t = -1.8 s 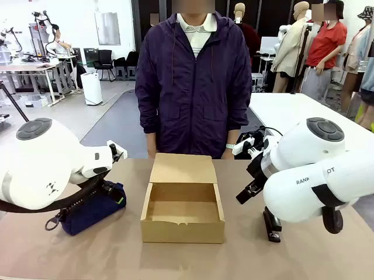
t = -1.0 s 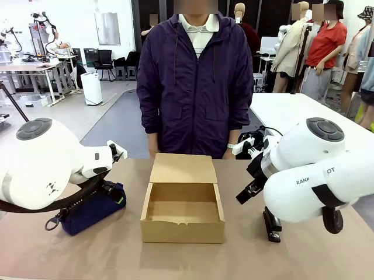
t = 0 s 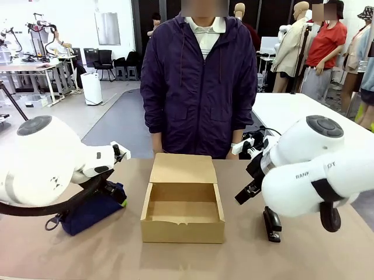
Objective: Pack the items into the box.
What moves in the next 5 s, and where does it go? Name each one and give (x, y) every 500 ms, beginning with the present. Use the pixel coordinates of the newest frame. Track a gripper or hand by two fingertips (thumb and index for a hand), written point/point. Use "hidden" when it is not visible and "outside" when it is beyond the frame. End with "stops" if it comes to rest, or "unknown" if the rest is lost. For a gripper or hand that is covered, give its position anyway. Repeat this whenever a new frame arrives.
hand on the left: (163, 159)/(160, 166) (167, 159)/(163, 166) (162, 159)/(159, 166) (157, 159)/(154, 165) (153, 159)/(150, 165) (150, 160)/(147, 167) (151, 160)/(147, 167) (156, 159)/(153, 166) (159, 159)/(156, 166) stops
hand on the right: (226, 159)/(229, 166) (226, 158)/(230, 164) (241, 160)/(249, 167) (257, 161)/(269, 170) (266, 162)/(282, 172) (268, 163)/(283, 173) (268, 163)/(283, 173) (248, 157)/(256, 163) (238, 157)/(242, 163) (234, 160)/(238, 166) (234, 160)/(238, 166)
robot's left gripper: (127, 204)/(109, 192) (80, 140)/(81, 149) outside outside outside stops
robot's right gripper: (256, 189)/(237, 201) (275, 159)/(261, 151) outside outside outside outside (348, 169)/(324, 156) (358, 173)/(329, 170) (333, 187)/(307, 186) (321, 188)/(297, 188) (312, 188)/(289, 188)

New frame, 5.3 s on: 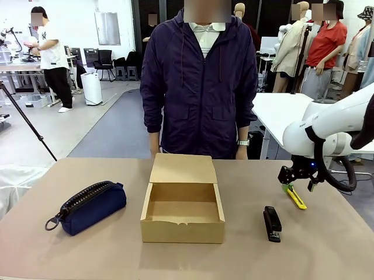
yellow utility knife: (295, 196) (295, 196) (296, 196) (296, 196) (302, 196) (331, 195) (350, 198) (319, 185) (254, 166) (197, 168) (183, 187)
robot's right gripper: (309, 190)/(285, 190) (305, 191)/(283, 191) (302, 194)/(287, 195) (297, 194)/(291, 195) (299, 191)/(292, 191) (330, 180)/(323, 181) (353, 201)/(345, 201) (340, 194)/(332, 194) (242, 160)/(239, 164) (189, 165)/(189, 170) (182, 190)/(181, 195)

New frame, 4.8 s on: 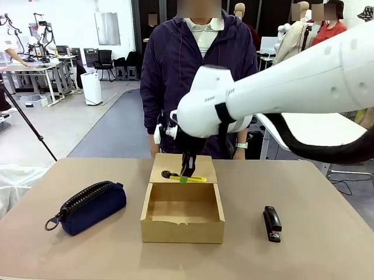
yellow utility knife: (183, 177) (182, 202) (184, 214) (186, 222) stops
hand on the left: (160, 159)/(157, 166) (160, 159)/(157, 166) (160, 159)/(157, 166) (161, 159)/(158, 166) (161, 159)/(158, 166) (161, 159)/(158, 166) (160, 159)/(157, 166) (156, 159)/(153, 166) (149, 159)/(146, 166) (146, 159)/(143, 166) (145, 160)/(142, 167)
hand on the right: (233, 161)/(237, 167) (233, 161)/(237, 167) (234, 161)/(237, 167) (234, 161)/(238, 167) (233, 160)/(236, 167) (229, 159)/(233, 164) (225, 157)/(230, 162) (231, 164)/(239, 171) (245, 175)/(256, 188) (249, 178)/(261, 192) (248, 176)/(260, 189)
robot's right gripper: (183, 176)/(183, 181) (182, 202)/(181, 207) (186, 197)/(185, 205) (189, 190)/(185, 206) (219, 168)/(211, 183) (308, 166)/(298, 161) (332, 158)/(339, 135) (330, 162)/(335, 140) (333, 162)/(338, 140) (333, 162)/(338, 140) (322, 171)/(319, 149)

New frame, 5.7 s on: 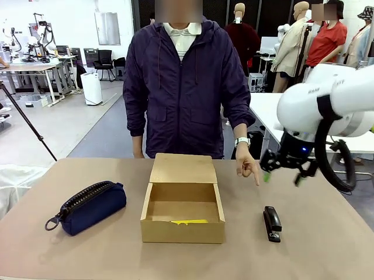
black stapler: (272, 224) (272, 224) (272, 224) (272, 224) (272, 224) (271, 224) (271, 223) (285, 184) (286, 167) (260, 171) (222, 178)
hand on the left: (144, 160)/(141, 167) (151, 159)/(147, 166) (157, 158)/(154, 165) (162, 157)/(159, 165) (166, 157)/(162, 164) (162, 157)/(159, 164) stops
hand on the right: (247, 173)/(258, 185) (240, 167)/(247, 177) (233, 162)/(237, 169) (232, 161)/(235, 167) (232, 161)/(235, 167) (228, 161)/(232, 167) (227, 161)/(230, 167) (226, 161)/(230, 167) stops
robot's right gripper: (301, 187)/(271, 183) (305, 190)/(275, 188) (292, 212)/(263, 212) (288, 227)/(260, 226) (285, 225)/(261, 224) (277, 227)/(267, 226) (277, 225)/(267, 224) (295, 177)/(285, 177) (298, 173)/(288, 173) (238, 157)/(231, 160) (185, 166)/(184, 171)

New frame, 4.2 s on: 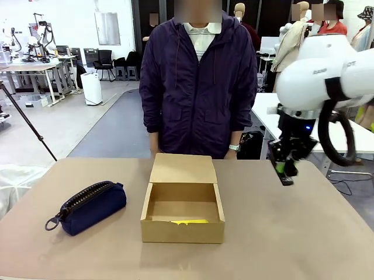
black stapler: (283, 166) (245, 174) (207, 182) (184, 186) (183, 203) (185, 212) stops
hand on the left: (160, 158)/(157, 166) (160, 158)/(157, 166) (161, 158)/(157, 166) (161, 158)/(157, 166) (161, 159)/(157, 166) (160, 159)/(156, 166) (158, 160)/(155, 167) (157, 160)/(154, 167) (156, 161)/(153, 168) (155, 160)/(151, 167) (158, 143)/(154, 150)
hand on the right: (224, 160)/(227, 167) (224, 160)/(227, 167) (223, 160)/(227, 167) (224, 160)/(228, 167) (225, 160)/(229, 167) (226, 161)/(229, 168) (225, 161)/(228, 168) (224, 162)/(227, 168) (223, 162)/(226, 169) (222, 161)/(225, 167) (220, 146)/(225, 152)
robot's right gripper: (286, 168)/(276, 170) (207, 155)/(203, 160) (188, 176)/(187, 182) (191, 186)/(191, 192) (188, 202)/(188, 208) (192, 196)/(190, 206) (195, 187)/(192, 204) (210, 173)/(201, 183) (278, 155)/(271, 141) (338, 178)/(347, 152) (339, 175)/(350, 148)

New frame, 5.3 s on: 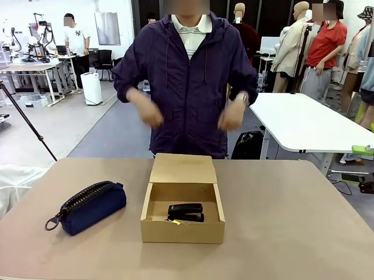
hand on the left: (162, 119)/(158, 127) (162, 30)/(154, 20) (174, 169)/(164, 180) (172, 168)/(162, 179) (167, 156)/(160, 165) (161, 145)/(159, 151) (153, 152)/(149, 156) (153, 154)/(149, 159) stops
hand on the right: (219, 125)/(225, 129) (210, 34)/(220, 25) (184, 170)/(194, 183) (183, 169)/(193, 182) (198, 156)/(205, 168) (212, 144)/(216, 154) (227, 151)/(231, 157) (234, 153)/(238, 160) stops
robot's left gripper: outside outside outside outside (53, 133)/(54, 156) (82, 138)/(80, 160) (108, 137)/(104, 159) (154, 156)/(146, 175) (154, 166)/(145, 184) (154, 165)/(145, 183) (158, 163)/(150, 180)
robot's right gripper: (340, 176)/(350, 150) (341, 176)/(352, 150) (341, 176)/(352, 149) (340, 176)/(350, 150) (281, 165)/(276, 142) (251, 174)/(240, 155) (250, 173)/(240, 154) (237, 176)/(228, 158) (234, 175)/(226, 157) (234, 176)/(225, 158) (226, 178)/(220, 161)

